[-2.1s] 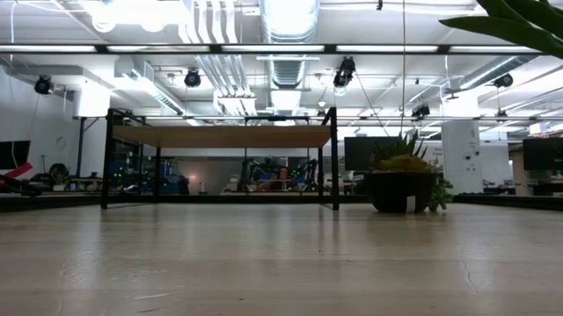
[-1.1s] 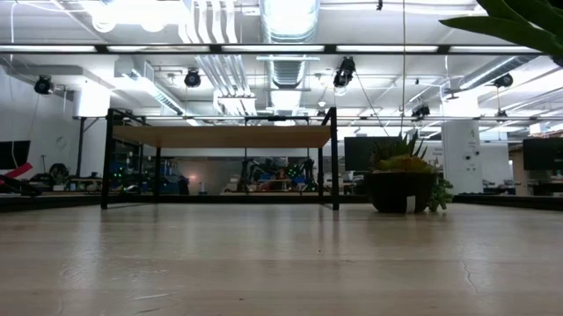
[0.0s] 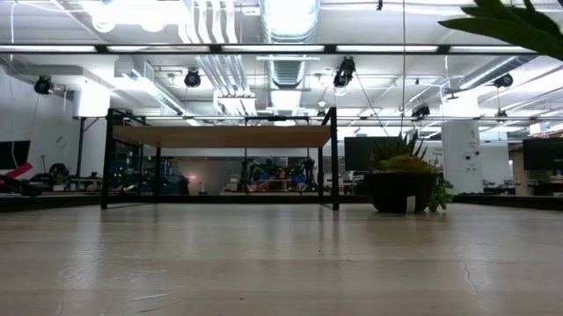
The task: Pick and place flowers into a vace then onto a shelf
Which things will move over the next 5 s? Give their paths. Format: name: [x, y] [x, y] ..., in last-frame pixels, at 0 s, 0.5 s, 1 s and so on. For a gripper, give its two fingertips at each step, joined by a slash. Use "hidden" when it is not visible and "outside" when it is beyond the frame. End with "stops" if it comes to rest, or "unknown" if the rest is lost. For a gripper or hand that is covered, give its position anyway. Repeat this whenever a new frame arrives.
bunch of white flowers: hidden hidden hidden hidden hidden [479, 4] [519, 13] [523, 15] stops
tulips with broad green leaves: [524, 23] [531, 16] [538, 10] hidden hidden hidden [547, 7] stops
robot's right gripper: outside [560, 35]/[560, 35] outside outside outside/[561, 60] outside/[561, 75] outside outside outside outside outside

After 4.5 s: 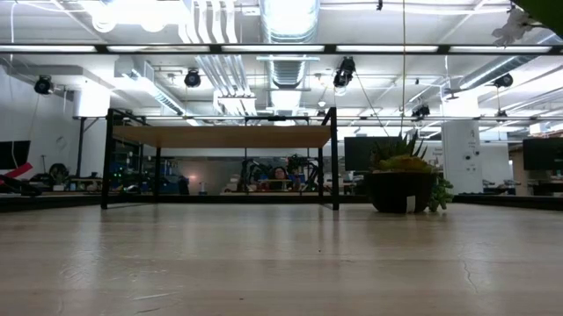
bunch of white flowers: [526, 18] [526, 18] [526, 18] [525, 18] [516, 18] [501, 9] [464, 4] [384, 4] [323, 4] [304, 14] [306, 32]
tulips with broad green leaves: [547, 7] [547, 7] [547, 7] [545, 8] [534, 14] [523, 13] [468, 7] [380, 5] [308, 7] [275, 22] [273, 42]
round glass vase: hidden hidden hidden hidden hidden [556, 116] [481, 59] [385, 39] [314, 43] [292, 81] [293, 104]
robot's right gripper: outside outside outside outside outside outside/[551, 89] [471, 23]/[471, 35] outside [312, 14]/[318, 21] [285, 64]/[292, 68] [285, 81]/[293, 85]

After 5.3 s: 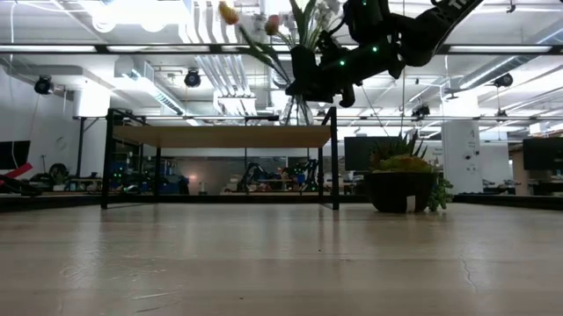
robot's right gripper: [288, 90]/[295, 94] [287, 90]/[296, 95] [290, 79]/[303, 87] [354, 76]/[355, 86] [440, 49]/[426, 63] [482, 16]/[463, 26] [452, 48]/[452, 48] [451, 43]/[450, 43] [450, 56]/[449, 56] [450, 57]/[449, 57] [449, 61]/[448, 61]

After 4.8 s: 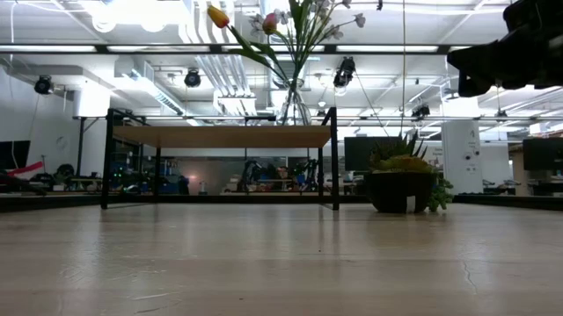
robot's right gripper: [449, 58]/[449, 58] [447, 69]/[447, 69] [446, 75]/[445, 76] [446, 75]/[445, 76] [446, 76]/[445, 76] [446, 76]/[445, 76] [446, 80]/[446, 80] [446, 82]/[446, 82] stops

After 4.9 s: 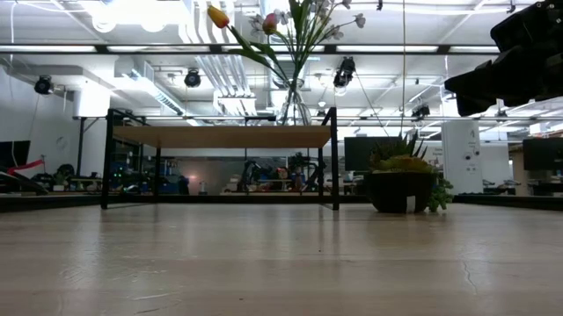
robot's left gripper: outside outside outside outside outside outside outside outside outside outside [49, 40]/[43, 26]

